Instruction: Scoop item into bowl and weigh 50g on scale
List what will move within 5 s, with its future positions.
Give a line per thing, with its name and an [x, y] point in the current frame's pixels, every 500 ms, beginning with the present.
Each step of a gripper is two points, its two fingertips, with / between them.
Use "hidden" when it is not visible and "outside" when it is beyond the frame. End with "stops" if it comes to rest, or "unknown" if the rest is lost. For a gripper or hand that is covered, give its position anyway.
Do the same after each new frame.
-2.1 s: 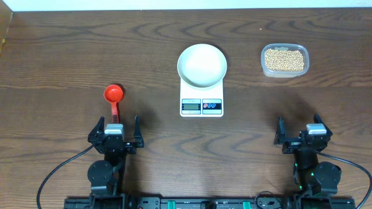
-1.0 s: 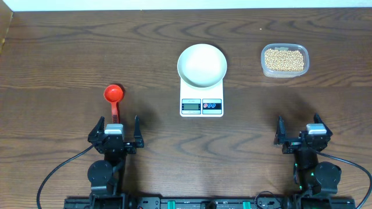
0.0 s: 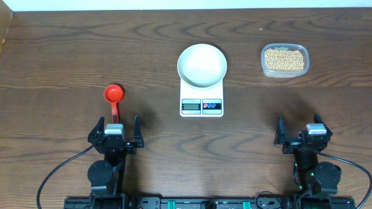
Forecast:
red measuring scoop: [114, 102] [114, 102] [114, 102] [114, 102] [114, 102] [114, 102] [113, 101] [113, 92] [123, 69] [156, 58] [179, 52]
robot's left gripper: [104, 117]/[136, 118] [107, 117]/[138, 118] [106, 90]/[138, 93] [107, 72]/[138, 73] [107, 69]/[133, 69] [91, 90]/[106, 85] [102, 96]/[108, 94] [105, 92]/[106, 92] [109, 66]/[109, 65] [149, 62]/[150, 61] [173, 55]/[173, 54]

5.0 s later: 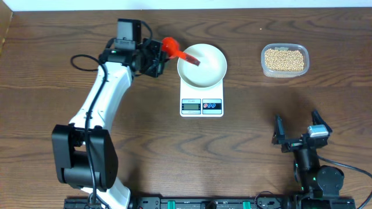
red measuring scoop: [177, 52] [200, 49] [208, 46] [199, 59] [195, 65] [197, 66] [199, 67] [199, 66] [200, 66] [207, 62] [220, 49]
robot's left gripper: [171, 56]/[171, 55] [193, 52]/[194, 51] [196, 50]/[197, 49] [188, 65]/[188, 64] [184, 71]/[184, 70] [186, 72]/[186, 71] [190, 73]/[190, 72] [190, 73]/[190, 72] [190, 74]/[191, 71] [187, 85]/[191, 60] [181, 48]/[200, 36]
robot's right gripper: [276, 115]/[310, 110] [267, 111]/[298, 98] [254, 64]/[273, 50] [221, 59]/[231, 50] [214, 60]/[219, 59] [207, 65]/[210, 66] [203, 67]/[207, 68] [205, 68]/[206, 69] [205, 68]/[205, 68] [211, 65]/[211, 65] [226, 52]/[226, 52]

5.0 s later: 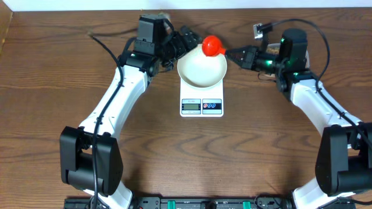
red measuring scoop: [220, 49] [236, 44] [267, 48] [292, 50] [300, 51] [299, 52] [299, 53] stops
robot's left gripper: [181, 48]/[200, 36] [188, 38]/[207, 38] [183, 46]/[202, 47] [173, 51]/[194, 54] [180, 68]/[193, 70] [197, 96]/[198, 97] [204, 106]/[205, 106] [206, 98]/[207, 98] [206, 99]/[207, 99] [207, 103]/[208, 103] [207, 104]/[208, 104]
robot's right gripper: [226, 52]/[226, 52] [240, 45]/[240, 45] [268, 50]/[268, 50] [300, 51]/[300, 51] [300, 51]/[300, 51] [299, 52]/[299, 52] stops

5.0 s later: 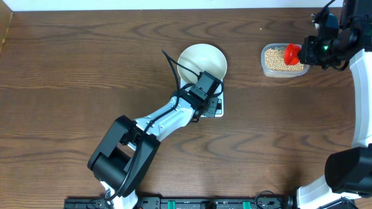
robot's left gripper: [207, 104]/[208, 104] [207, 103]/[208, 103] [206, 105]/[207, 105] [206, 105]/[207, 105] [207, 103]/[208, 104] [210, 91]/[211, 91] [198, 92]/[199, 93] [187, 99]/[188, 99] [179, 118]/[181, 119] [171, 118]/[189, 124] [170, 108]/[194, 119]

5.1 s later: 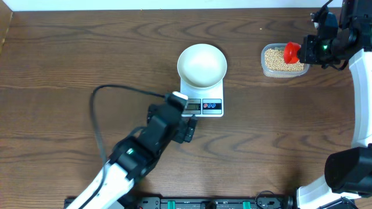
red measuring scoop: [298, 53] [295, 53] [295, 53] [296, 51] [297, 50] [299, 52] [301, 53] [302, 54] [299, 55] [295, 57] [288, 59]
robot's left gripper: [167, 106]/[194, 117] [160, 112]/[187, 122] [162, 115]/[188, 124] stops
robot's right gripper: [298, 54]/[298, 54] [296, 54]/[296, 54] [296, 54]/[296, 54] [296, 53]/[296, 53] [298, 50]/[298, 50] [300, 52]/[300, 52] [303, 54]/[303, 54] [303, 52]/[303, 52] [302, 54]/[302, 54] [293, 57]/[293, 57] [284, 62]/[284, 62]

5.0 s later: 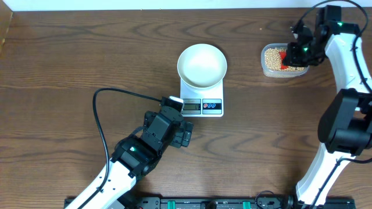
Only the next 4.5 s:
red measuring scoop: [288, 59] [287, 60] [287, 62] [287, 62] [292, 60] [296, 58] [289, 54] [267, 48] [245, 42] [225, 55]
robot's right gripper: [284, 62]/[284, 62] [289, 67]/[289, 67] [285, 69]/[285, 69] [292, 69]/[292, 69] [293, 71]/[293, 71] [299, 66]/[299, 66] [303, 62]/[303, 62] [282, 56]/[282, 56] [252, 49]/[252, 49] [226, 61]/[226, 61]

